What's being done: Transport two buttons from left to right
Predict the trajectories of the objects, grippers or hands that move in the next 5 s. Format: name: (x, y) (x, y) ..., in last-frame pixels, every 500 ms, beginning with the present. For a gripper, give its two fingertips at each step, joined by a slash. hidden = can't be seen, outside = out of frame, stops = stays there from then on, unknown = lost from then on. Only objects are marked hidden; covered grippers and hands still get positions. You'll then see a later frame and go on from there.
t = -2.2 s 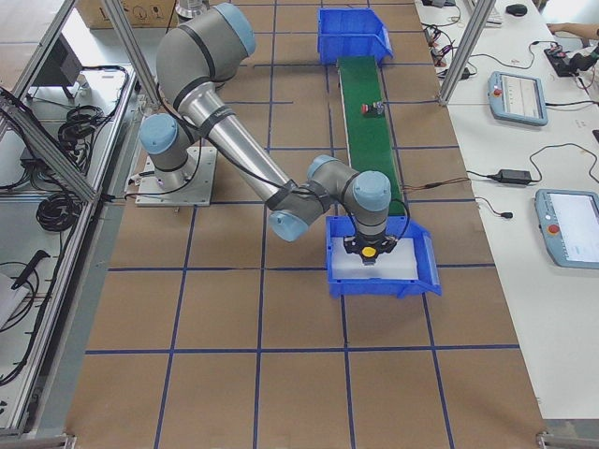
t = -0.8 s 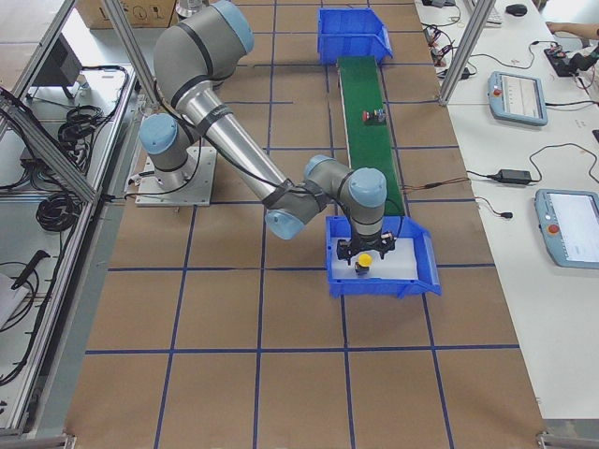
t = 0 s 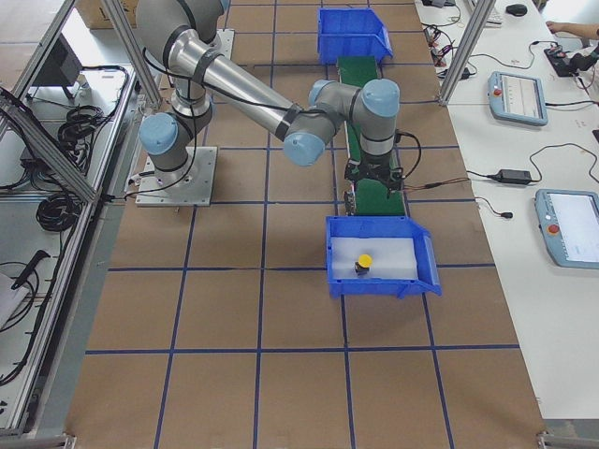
red push button: hidden hidden hidden (376, 131) (377, 133) (377, 135) (378, 137) (378, 150) (378, 171) (378, 193) (378, 210)
robot's right gripper: (358, 188)/(389, 195) (364, 152)/(382, 169) (378, 136)/(385, 158) (380, 121)/(382, 141) (374, 121)/(376, 140) (376, 124)/(378, 143) (379, 131)/(380, 140) (386, 132)/(387, 138) (389, 163)/(389, 170) (382, 199)/(382, 207) (379, 219)/(379, 228)

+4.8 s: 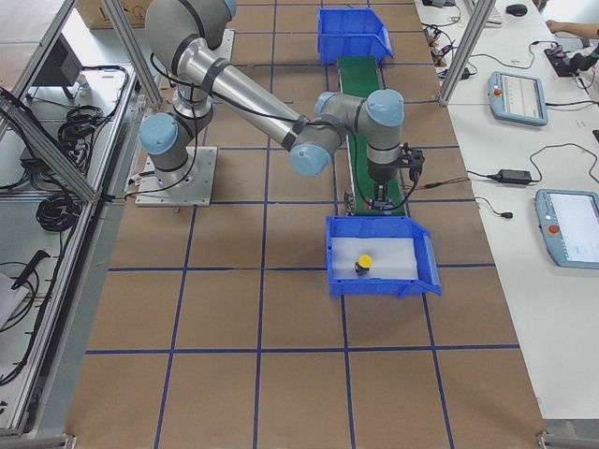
red push button: (378, 204) (377, 217) (376, 229) (377, 240) (380, 250) (383, 259) (382, 259) (383, 259) (386, 258) stops
robot's right gripper: (381, 211)/(380, 220) (378, 222)/(379, 232) (377, 224)/(383, 232) (375, 237)/(385, 242) (383, 251)/(394, 253) (379, 257)/(390, 257) (378, 256)/(389, 255) (372, 251)/(402, 249) (371, 226)/(404, 225) (350, 179)/(382, 187) (317, 148)/(347, 163)

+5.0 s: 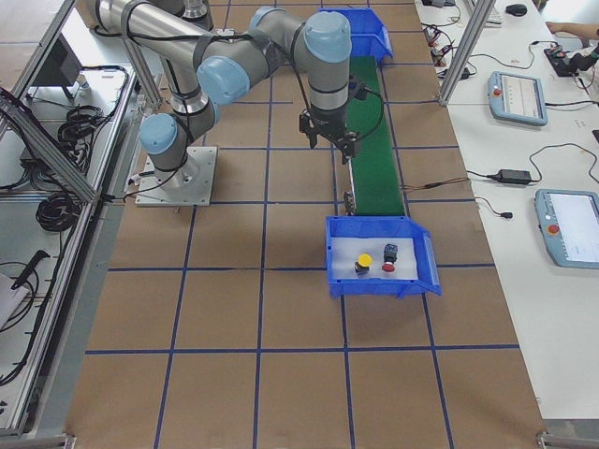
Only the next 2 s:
robot's right gripper: (316, 147)/(346, 162) (313, 125)/(338, 144) (326, 81)/(342, 100) (331, 60)/(338, 77) (337, 57)/(335, 75)

